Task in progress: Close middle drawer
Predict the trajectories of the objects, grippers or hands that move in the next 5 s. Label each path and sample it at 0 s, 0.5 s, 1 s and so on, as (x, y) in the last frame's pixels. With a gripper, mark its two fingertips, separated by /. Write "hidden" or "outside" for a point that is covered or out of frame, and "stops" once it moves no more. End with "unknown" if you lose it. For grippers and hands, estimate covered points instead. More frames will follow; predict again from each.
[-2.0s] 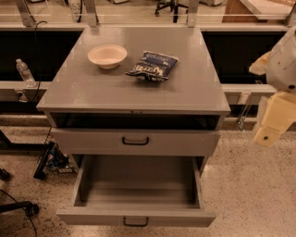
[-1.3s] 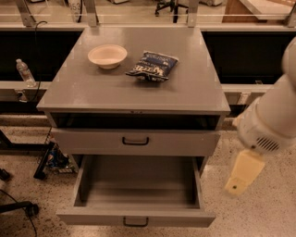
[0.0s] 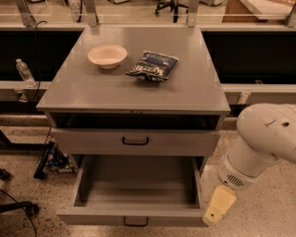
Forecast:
robot gripper with yellow fingers: (208, 224)/(204, 218) (205, 228)/(201, 223) (200, 232)/(196, 227) (194, 234)/(191, 229) (190, 235)/(187, 232) (189, 235)/(187, 234) (191, 235)/(188, 234) (192, 235)/(190, 232) (191, 234)/(188, 229) (190, 231)/(188, 226) (188, 227)/(186, 221)

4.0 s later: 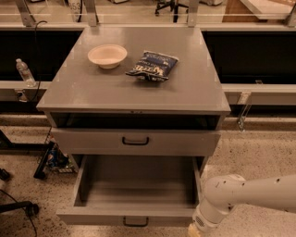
grey drawer with black handle: (137, 191) (137, 189) (137, 186) (137, 182) (137, 178) (138, 175) (138, 171) (138, 169) (138, 165) (138, 161) (138, 160)
robot gripper with yellow fingers: (191, 234)/(188, 229) (190, 231)/(188, 226) (188, 227)/(186, 221) (186, 223)/(183, 217) (183, 218)/(181, 212) (180, 209)/(178, 204) (177, 201)/(175, 196) (176, 199)/(174, 194) (175, 192)/(173, 187) (174, 186)/(171, 181) (173, 182)/(171, 178)

